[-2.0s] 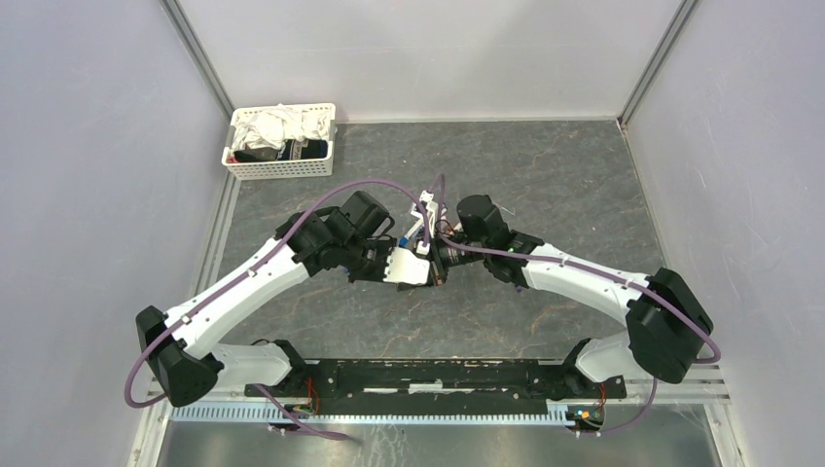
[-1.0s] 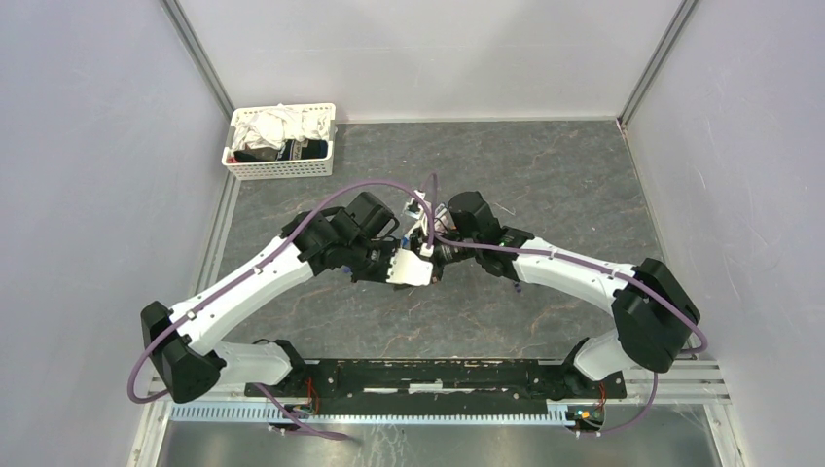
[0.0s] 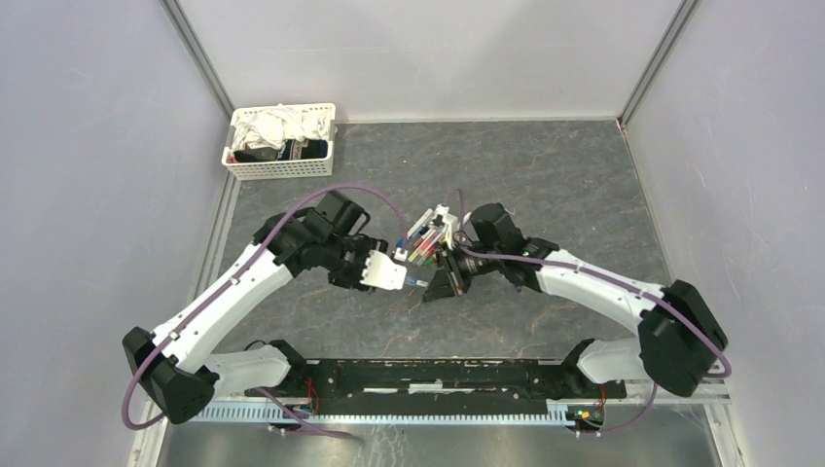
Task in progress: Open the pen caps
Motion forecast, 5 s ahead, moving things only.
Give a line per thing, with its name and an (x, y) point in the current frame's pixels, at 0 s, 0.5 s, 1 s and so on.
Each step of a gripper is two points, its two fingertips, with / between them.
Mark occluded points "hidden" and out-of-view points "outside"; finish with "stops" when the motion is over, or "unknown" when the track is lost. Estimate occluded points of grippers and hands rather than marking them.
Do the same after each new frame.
thin white pen with blue tip: (425, 284) hidden hidden hidden hidden hidden (397, 261) (408, 274) hidden hidden (419, 281)
small translucent blue pen cap: (409, 280) hidden hidden hidden hidden hidden (376, 257) hidden hidden hidden hidden
robot's left gripper: (369, 258)/(362, 281) (395, 263)/(392, 278) (390, 272)/(390, 276) (386, 274)/(385, 278) (385, 271)/(382, 283) (386, 275)/(385, 278) (385, 249)/(384, 252) (383, 261)/(382, 264) (377, 271)/(376, 274) (376, 277)/(375, 279) (379, 280)/(378, 283)
robot's right gripper: (423, 299)/(424, 298) (397, 288)/(398, 288) (396, 290)/(400, 283) (388, 290)/(388, 290) (391, 292)/(391, 292) (391, 289)/(391, 289) (401, 268)/(401, 268) (412, 283)/(412, 283) (411, 301)/(416, 295) (400, 303)/(403, 297) (393, 300)/(393, 299)

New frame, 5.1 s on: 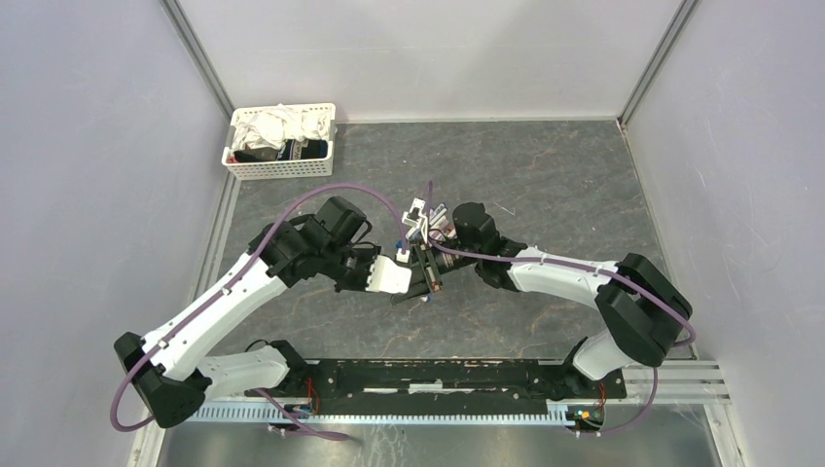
thin white pen with blue tip: (419, 281) (414, 279) (413, 276) (414, 276) (415, 279) (414, 280) (414, 280) hidden hidden (462, 335) (481, 275)
robot's left gripper: (378, 279)/(377, 285) (383, 276)/(381, 284) (378, 278)/(377, 281) (380, 281)/(379, 284) (380, 277)/(377, 288) (379, 282)/(377, 286) (374, 280)/(370, 291) (377, 281)/(376, 285) (374, 280)/(372, 284) (277, 245)/(276, 249) (349, 259)/(349, 262)
robot's right gripper: (392, 300)/(392, 300) (386, 296)/(387, 296) (388, 296)/(390, 293) (381, 290)/(381, 290) (383, 294)/(383, 294) (382, 292)/(382, 292) (385, 294)/(385, 294) (383, 292)/(383, 292) (379, 291)/(379, 291) (446, 336)/(446, 336) (469, 273)/(469, 273)

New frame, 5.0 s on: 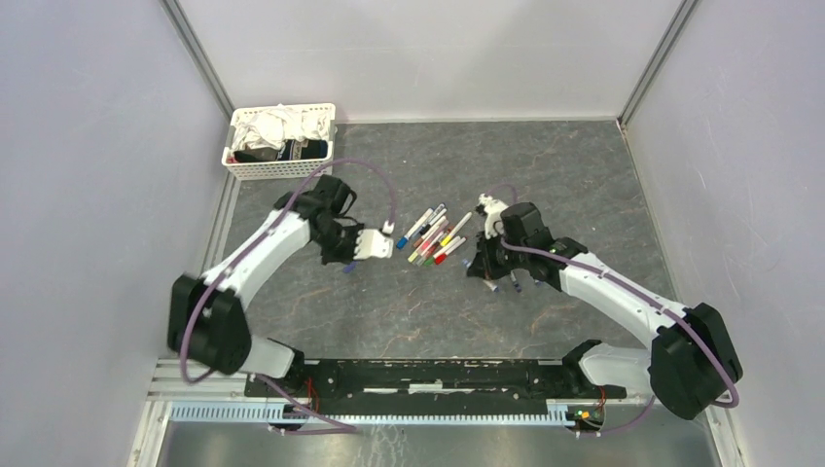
thin white pen with blue tip: (481, 275) (524, 262) stops
robot's left gripper: (350, 258)/(349, 262) (354, 248)/(354, 252) (350, 241)/(351, 248) (352, 240)/(355, 251) (338, 178)/(357, 210) (333, 202)/(353, 232) (337, 211)/(356, 240) (339, 211)/(358, 240) stops
robot's right gripper: (470, 272)/(470, 272) (518, 255)/(518, 255) (520, 256)/(527, 256) (522, 253)/(531, 253) (472, 231)/(489, 227) (457, 244)/(468, 243) (454, 243)/(464, 243) (459, 240)/(467, 241) stops

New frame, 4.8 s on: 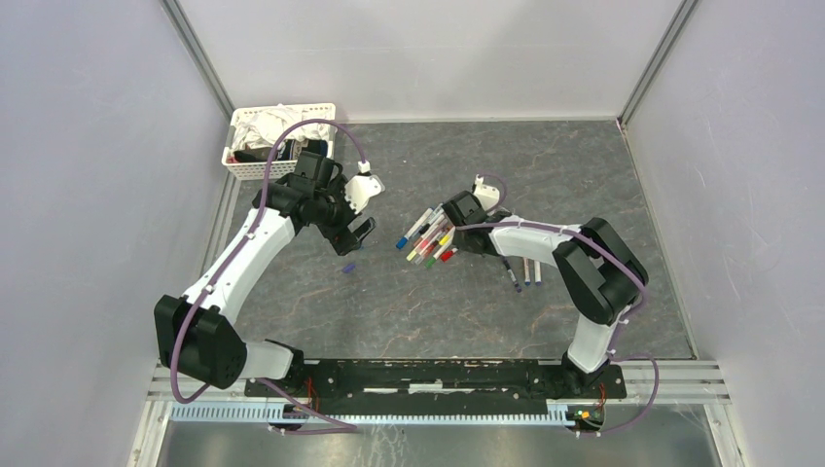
white marker with red tip: (456, 248) (468, 253) (434, 232) (399, 224) (396, 221) (394, 221) hidden hidden hidden hidden hidden
red marker cap: (446, 255) (465, 266) (432, 248) (398, 242) (395, 238) (389, 237) hidden hidden hidden hidden hidden
robot's left gripper: (341, 216)/(359, 245) (344, 218)/(362, 247) (359, 205)/(377, 234) (389, 237)/(400, 260) (396, 242)/(401, 251) (391, 244)/(392, 246) (350, 262)/(350, 265) (347, 265)/(346, 267) (348, 264)/(347, 267) (358, 252)/(349, 282) (364, 269)/(361, 280)
robot's right gripper: (462, 240)/(469, 242) (472, 244)/(472, 244) (452, 225)/(452, 225) (399, 212)/(399, 212) (396, 209)/(396, 209) (401, 212)/(405, 212) (404, 211)/(419, 207) (372, 267)/(382, 262) (360, 279)/(365, 276) (376, 285)/(376, 285) (375, 281)/(375, 281)

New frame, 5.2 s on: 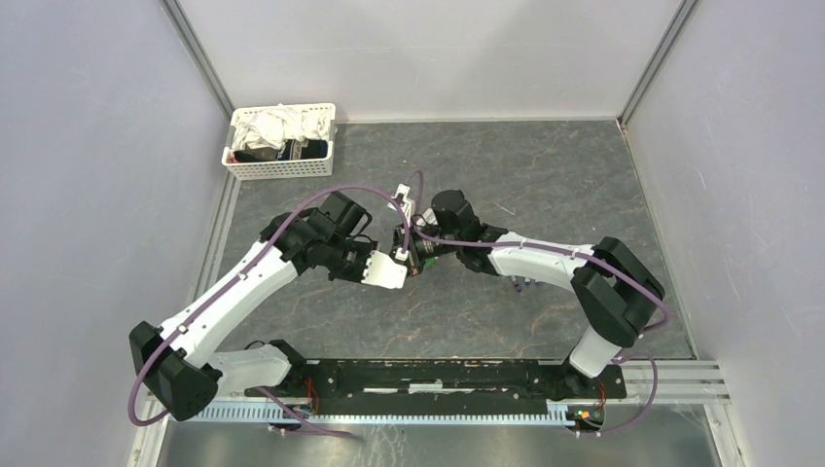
white marker with red tip: hidden (436, 303) (475, 271) (518, 256) (518, 265) stops
white marker with green cap: (442, 250) (442, 250) (442, 250) (442, 250) (442, 250) (442, 250) (442, 250) (442, 250) (454, 255) (455, 242) (441, 226)
robot's left gripper: (363, 268)/(362, 271) (341, 262)/(340, 266) (357, 263)/(357, 266) (355, 251)/(357, 262) (364, 208)/(373, 230) (362, 197)/(375, 224) (321, 159)/(347, 190) (331, 191)/(353, 221) (336, 205)/(356, 234) (338, 205)/(361, 232) (380, 219)/(397, 247)
robot's right gripper: (377, 279)/(377, 279) (421, 301)/(421, 301) (466, 275)/(466, 275) (515, 253)/(515, 253) (516, 258)/(517, 258) (516, 256)/(522, 257) (465, 225)/(476, 224) (446, 240)/(457, 241) (454, 241)/(458, 242) (466, 238)/(466, 238) (411, 205)/(411, 205)

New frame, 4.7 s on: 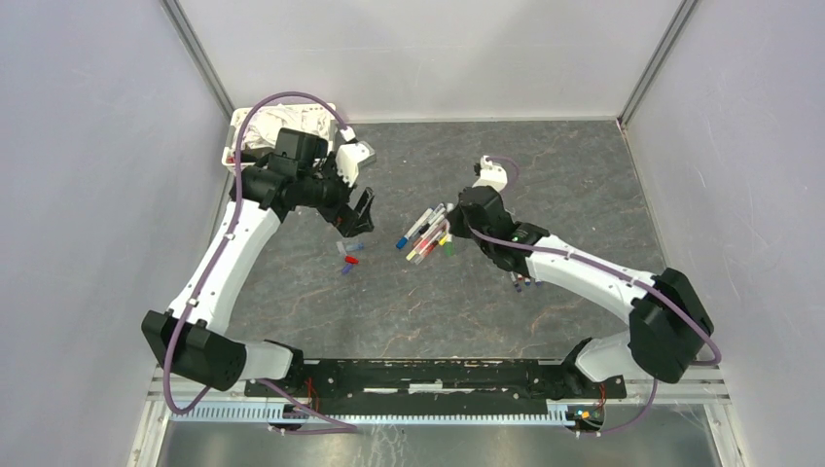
white marker with green cap: (450, 228) (434, 225) (417, 221) (401, 217) hidden hidden hidden hidden hidden hidden hidden
robot's left gripper: (352, 202)/(373, 227) (388, 226)/(403, 252) (396, 238)/(405, 250) (395, 238)/(395, 239) (358, 260)/(359, 260) (348, 266)/(348, 266) (350, 265)/(349, 266) (354, 258)/(349, 272) (364, 264)/(357, 288) (364, 278)/(363, 280) (335, 265)/(334, 266)
robot's right gripper: (451, 215)/(451, 215) (403, 203)/(403, 203) (408, 198)/(408, 198) (413, 206)/(415, 207) (420, 213)/(437, 212) (389, 262)/(400, 258) (367, 275)/(376, 273) (368, 281)/(369, 281) (383, 291)/(383, 290) (386, 290)/(386, 290) (437, 304)/(437, 303)

